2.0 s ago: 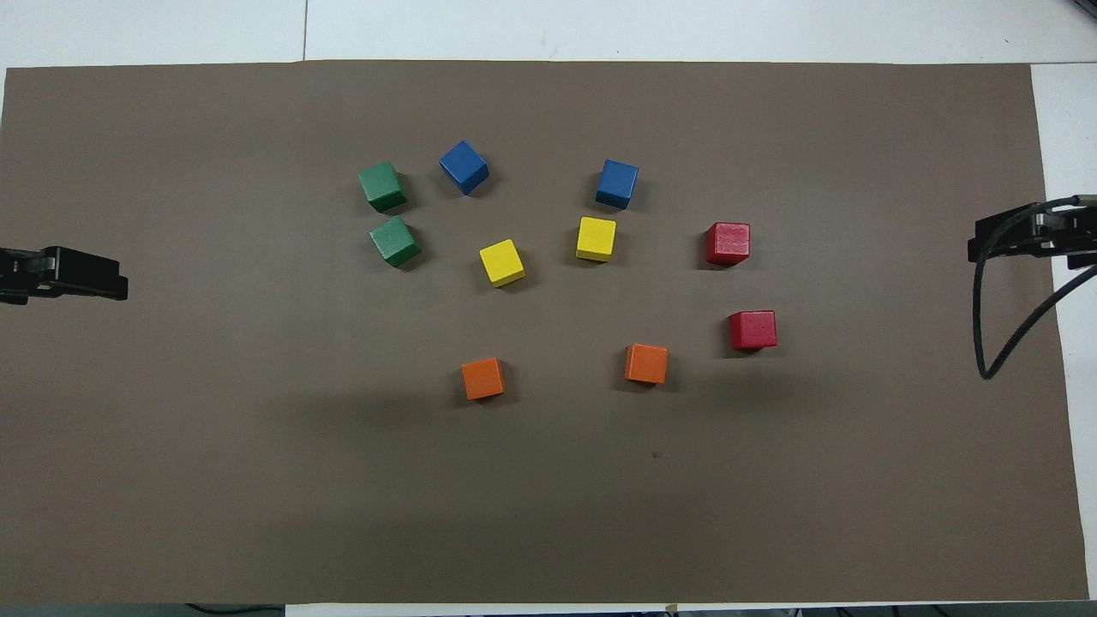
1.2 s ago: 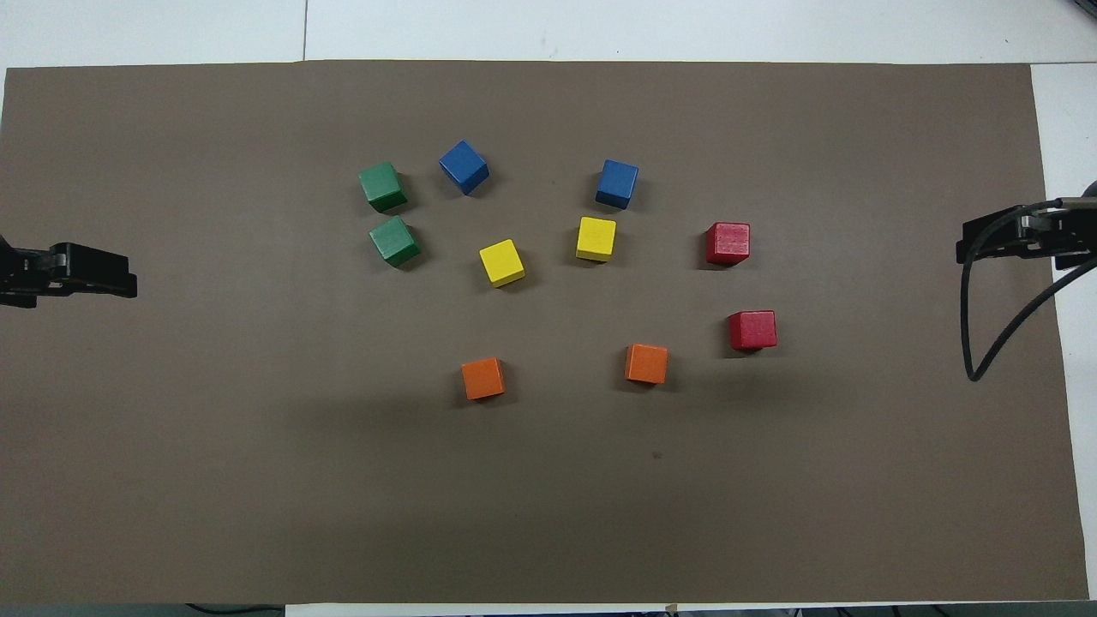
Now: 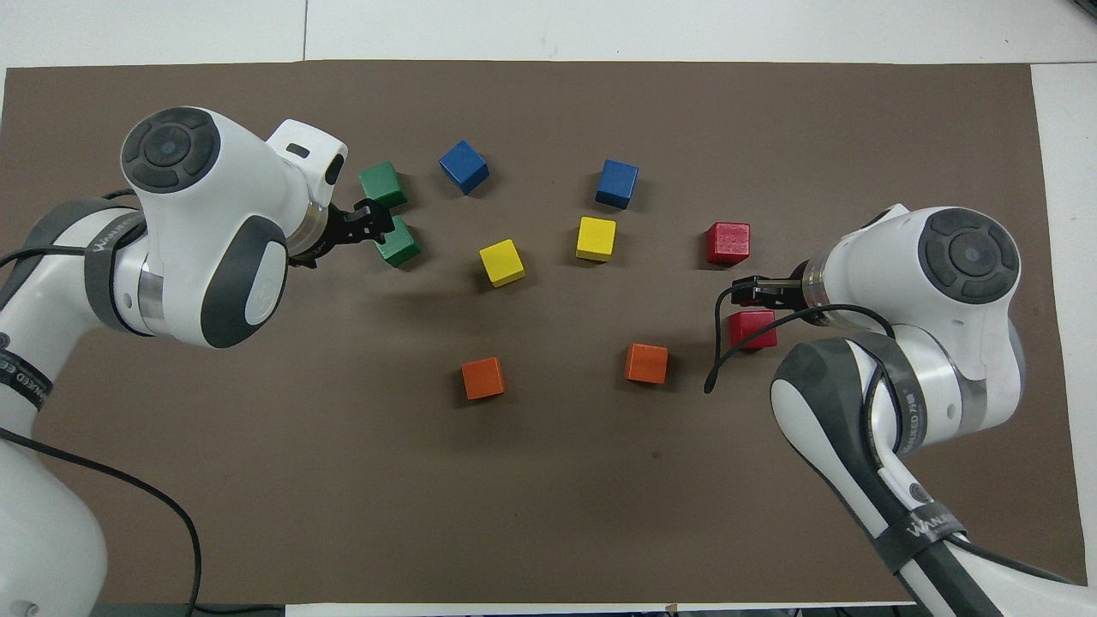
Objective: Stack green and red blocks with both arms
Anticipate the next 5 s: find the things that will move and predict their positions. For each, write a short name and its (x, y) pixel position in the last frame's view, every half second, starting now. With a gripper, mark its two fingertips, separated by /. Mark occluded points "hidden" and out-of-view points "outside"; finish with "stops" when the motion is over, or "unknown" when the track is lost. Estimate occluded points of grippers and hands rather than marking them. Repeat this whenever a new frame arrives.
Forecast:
green block: (396, 242) (396, 242) (396, 242) (396, 242) (398, 243) (379, 238) (291, 230) (132, 258) (153, 273) (166, 275) (175, 276)
red block: (752, 329) (752, 329) (752, 329) (749, 329) (800, 303) (884, 269) (904, 268) (897, 270) (890, 276) stops
robot's left gripper: (376, 234)/(313, 258) (404, 214)/(350, 247) (416, 210)/(366, 244) (418, 217)/(370, 251) (419, 224)/(376, 255) (417, 234)/(388, 252) (303, 220)/(266, 234) (151, 260)/(112, 264) (173, 277)/(137, 280) (189, 279)/(154, 282) (196, 279)/(154, 280)
robot's right gripper: (814, 303)/(746, 297) (799, 315)/(736, 310) (780, 317)/(719, 313) (772, 327)/(718, 324) (773, 321)/(739, 320) (915, 269)/(877, 271) (918, 268)/(882, 270) (909, 270)/(875, 272) (903, 278)/(869, 279) (920, 278)/(862, 280) (955, 258)/(890, 262)

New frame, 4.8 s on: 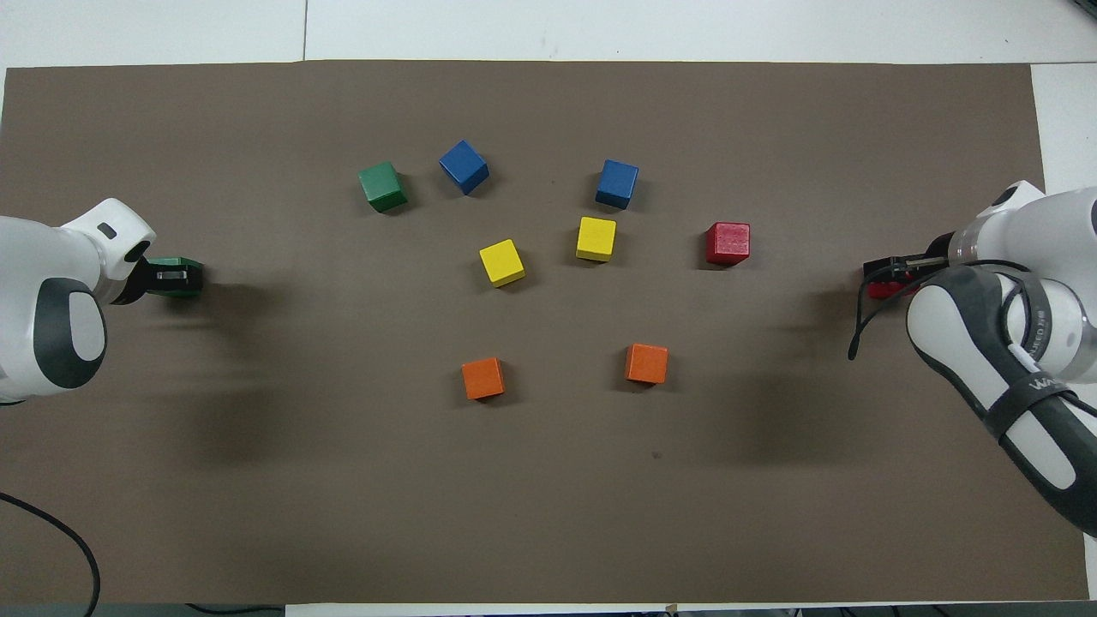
green block: (382, 187) (382, 187) (382, 187) (382, 187) (382, 187) (382, 187) (382, 188) (384, 193) (355, 191) (215, 207) (134, 228)
red block: (727, 243) (727, 243) (727, 243) (727, 243) (727, 243) (727, 243) (739, 242) (836, 220) (927, 233) (929, 246) (918, 258)
robot's left gripper: (193, 279)/(158, 281) (187, 266)/(124, 268) (247, 193)/(179, 210) (364, 169)/(306, 193) (375, 153)/(321, 182) (402, 155)/(351, 183) (409, 166)/(358, 191) (397, 177)/(367, 192) (383, 181)/(352, 195) (231, 184)/(192, 192) (145, 225)/(107, 225)
robot's right gripper: (929, 272)/(869, 275) (960, 222)/(888, 225) (836, 194)/(764, 193) (788, 212)/(723, 208) (770, 239)/(709, 235) (764, 250)/(705, 246) (752, 250)/(719, 247) (846, 224)/(807, 221) (958, 243)/(917, 243) (945, 257)/(906, 258) (933, 267)/(896, 267)

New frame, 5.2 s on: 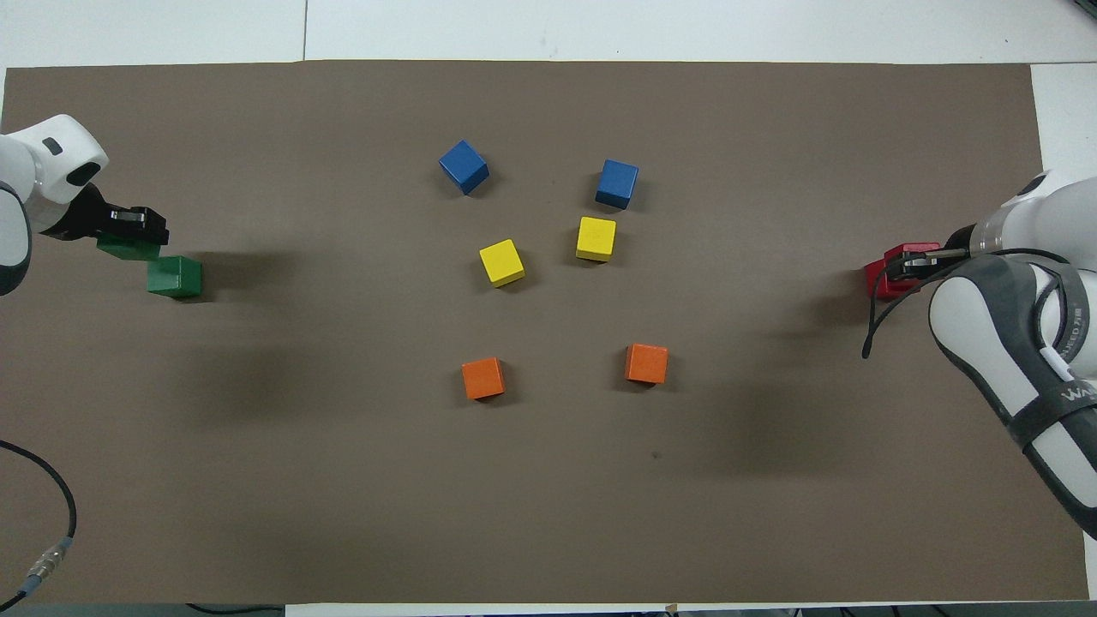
green block: (130, 240) (139, 262) (137, 262) (144, 268) stops
robot's left gripper: (160, 237)/(123, 236) (168, 258)/(131, 257) (164, 258)/(127, 256) (172, 265)/(136, 263) (180, 263)/(128, 260) (173, 255)/(108, 251) (121, 221)/(44, 223) (103, 230)/(15, 239) (101, 251)/(10, 260) (106, 273)/(12, 278) (107, 279)/(12, 284)
robot's right gripper: (929, 273)/(892, 273) (929, 281)/(892, 281) (931, 281)/(894, 281) (931, 281)/(894, 281) (931, 281)/(894, 281) (931, 278)/(894, 278) (930, 279)/(893, 279) (929, 279)/(892, 280) (947, 279)/(885, 279) (968, 260)/(901, 260) (1034, 232)/(952, 234)

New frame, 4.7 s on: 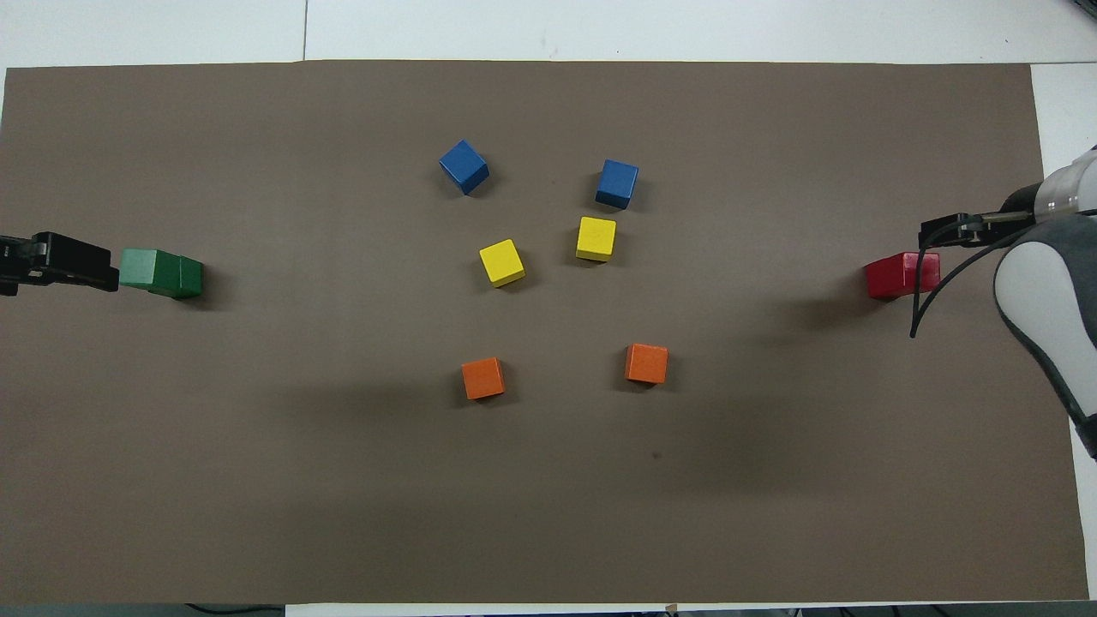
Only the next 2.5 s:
robot's right gripper: (998, 238)/(926, 239) (1068, 246)/(977, 248) (1090, 253)/(995, 255) (1095, 252)/(1000, 254) (1085, 250)/(990, 253) (1095, 252)/(1000, 254)

